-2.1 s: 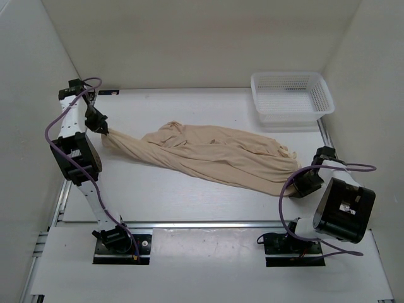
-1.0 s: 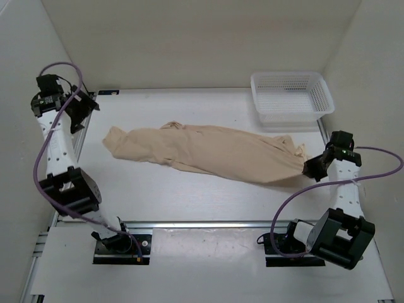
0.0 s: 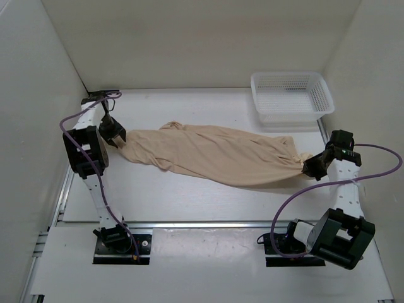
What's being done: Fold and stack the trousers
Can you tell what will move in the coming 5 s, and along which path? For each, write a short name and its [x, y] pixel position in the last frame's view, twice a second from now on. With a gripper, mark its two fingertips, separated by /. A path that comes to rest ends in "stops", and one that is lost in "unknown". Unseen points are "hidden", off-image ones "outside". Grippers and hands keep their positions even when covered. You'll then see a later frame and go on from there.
beige trousers: [214, 153] [214, 153] [214, 149] [214, 132] [213, 143] [213, 143] [213, 143] [213, 143] [212, 139] [207, 150] [211, 164]
robot's left gripper: [117, 147]/[124, 142] [123, 143]/[124, 142] [113, 116]/[113, 116] [102, 112]/[112, 103] [109, 137]/[113, 134] [124, 136]/[130, 131] [127, 138]/[131, 136] [128, 139]/[128, 139] [104, 105]/[104, 105] [93, 139]/[93, 139] [73, 159]/[86, 142]
robot's right gripper: [304, 171]/[304, 171] [303, 171]/[303, 171] [309, 157]/[309, 157] [323, 134]/[323, 134] [316, 152]/[316, 152] [315, 154]/[315, 154] [315, 153]/[315, 153] [314, 153]/[314, 153] [323, 137]/[323, 137] [318, 170]/[318, 170] [315, 174]/[321, 184]

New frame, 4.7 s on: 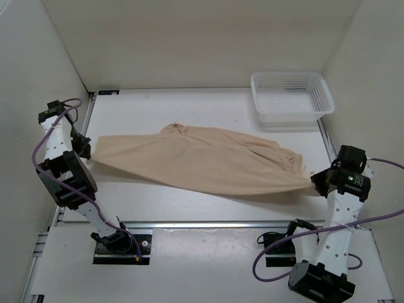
beige trousers: [205, 160] [213, 166] [213, 166] [213, 166] [213, 166] [214, 166] [214, 165] [212, 163] [208, 155] [207, 153] [210, 159]
robot's left gripper: [88, 158]/[89, 157] [82, 149]/[96, 134] [143, 119]/[159, 114] [159, 130]/[175, 126] [164, 133]/[176, 130] [170, 129]/[170, 129] [160, 125]/[177, 121] [169, 129]/[169, 129] [144, 91]/[144, 91] [143, 82]/[143, 82] [162, 137]/[180, 134]
robot's right gripper: [315, 182]/[317, 186] [316, 163]/[323, 173] [305, 154]/[309, 158] [296, 151]/[301, 158] [291, 152]/[295, 158] [297, 154]/[297, 154] [293, 146]/[300, 154] [292, 153]/[292, 153] [306, 142]/[306, 142] [310, 143]/[310, 143] [324, 146]/[324, 146]

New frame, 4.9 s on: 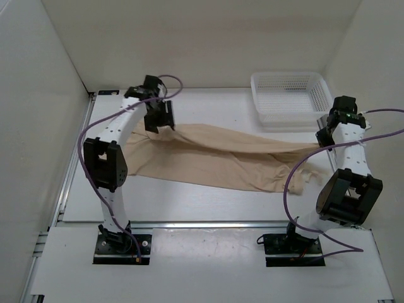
robot's left gripper: [159, 132]/[173, 129] [128, 122]/[140, 115] [138, 129]/[142, 127] [135, 125]/[140, 122] [136, 127]/[139, 126] [135, 129]/[137, 128] [131, 126]/[131, 126] [92, 96]/[92, 96] [74, 108]/[74, 108] [89, 95]/[89, 95] [105, 113]/[119, 102]
robot's right gripper: [322, 146]/[322, 146] [323, 146]/[323, 146] [322, 146]/[322, 146] [321, 146]/[321, 146] [320, 147]/[320, 147] [319, 147]/[319, 147] [320, 146]/[320, 146] [330, 139]/[330, 139] [349, 144]/[349, 144] [347, 138]/[347, 138] [327, 119]/[334, 128]

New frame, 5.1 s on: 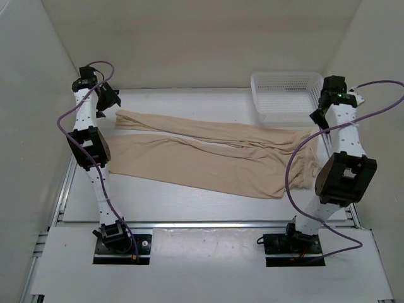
beige trousers: [213, 156] [213, 156] [213, 156] [212, 158] [207, 165] [204, 167] stops
robot's left gripper: [106, 115]/[119, 106] [110, 124]/[118, 117] [137, 149]/[146, 144] [127, 169]/[133, 164] [111, 175]/[117, 169] [133, 154]/[139, 150] [136, 171]/[143, 167] [128, 165]/[134, 161] [125, 165]/[133, 159] [125, 125]/[133, 119] [128, 131]/[133, 127]
robot's right gripper: [318, 123]/[326, 131] [303, 153]/[304, 153] [265, 163]/[268, 165] [242, 186]/[246, 187] [241, 206]/[247, 207] [274, 170]/[281, 175] [287, 187]/[293, 193] [294, 188]/[294, 188] [299, 197]/[300, 199] [293, 160]/[296, 163] [296, 152]/[303, 158]

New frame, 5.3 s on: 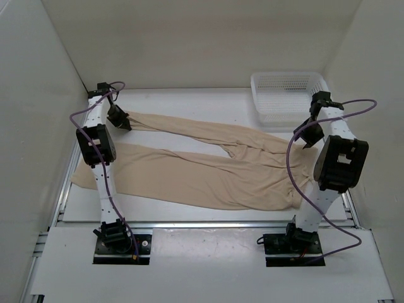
robot's left gripper: [130, 129]/[130, 129] [128, 129]/[128, 129] [118, 131]/[129, 121] [128, 128]/[128, 128] [104, 127]/[104, 127] [99, 140]/[110, 129] [117, 121]/[122, 116] [129, 124]/[129, 124] [111, 101]/[111, 101] [98, 101]/[98, 101] [88, 101]/[88, 101]
robot's right gripper: [297, 141]/[304, 148] [304, 148]/[304, 148] [306, 148]/[306, 148] [307, 148]/[307, 148] [314, 145]/[314, 145] [314, 145]/[314, 145] [314, 145]/[314, 145] [314, 146]/[314, 146] [317, 143]/[317, 143] [326, 139]/[326, 139] [327, 139]/[327, 139]

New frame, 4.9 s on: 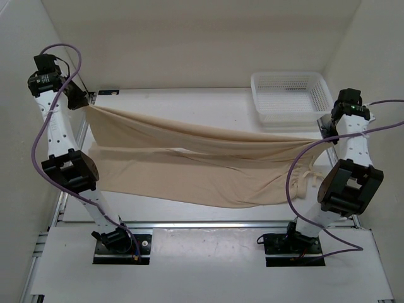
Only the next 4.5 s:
beige trousers: [197, 159] [202, 161] [206, 162] stops
robot's left gripper: [86, 103]/[86, 103] [105, 106]/[116, 95] [105, 120]/[113, 114] [126, 143]/[133, 138] [120, 136]/[120, 136] [101, 131]/[102, 130] [109, 129]/[112, 126] [146, 149]/[146, 149] [136, 160]/[136, 160] [140, 170]/[140, 170]
robot's right gripper: [328, 140]/[328, 140] [319, 125]/[323, 130] [303, 135]/[311, 142] [302, 143]/[310, 150] [303, 143]/[311, 150] [307, 141]/[315, 149] [306, 145]/[308, 147] [254, 162]/[254, 162] [258, 184]/[260, 185] [259, 196]/[260, 197]

